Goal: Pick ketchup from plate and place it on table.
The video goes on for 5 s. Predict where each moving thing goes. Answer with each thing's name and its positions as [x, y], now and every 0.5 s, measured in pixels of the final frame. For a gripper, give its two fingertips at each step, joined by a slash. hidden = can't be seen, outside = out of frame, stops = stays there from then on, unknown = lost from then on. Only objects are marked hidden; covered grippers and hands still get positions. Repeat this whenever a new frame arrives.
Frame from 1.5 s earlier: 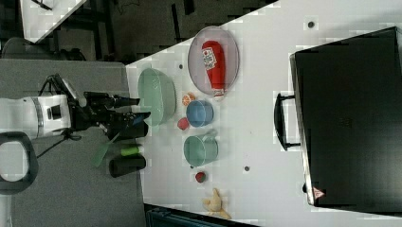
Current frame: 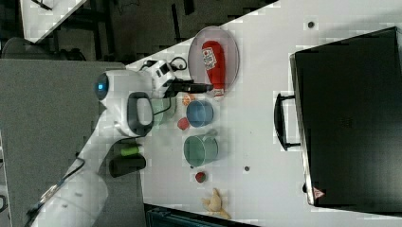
red ketchup bottle: [214, 66] [214, 66] [214, 66] [215, 64] [214, 63] [202, 68] [186, 82] [188, 105] [216, 123] [236, 132] [240, 134]
black robot gripper: [206, 88]/[213, 87] [210, 76]/[218, 76] [214, 67]/[223, 66] [217, 64]/[226, 64] [216, 63]/[224, 63] [205, 68]/[213, 67] [191, 80]/[198, 80] [192, 105]/[199, 105] [221, 124]/[228, 126] [224, 128]/[232, 134] [197, 120]/[209, 133]

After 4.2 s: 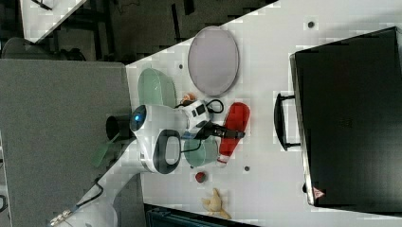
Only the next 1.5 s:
red ketchup bottle: [234, 132] [238, 133] [242, 134] [246, 135]
black robot gripper: [237, 132]/[244, 135] [211, 124]/[221, 134] [185, 116]/[198, 133] [161, 109]/[177, 132]

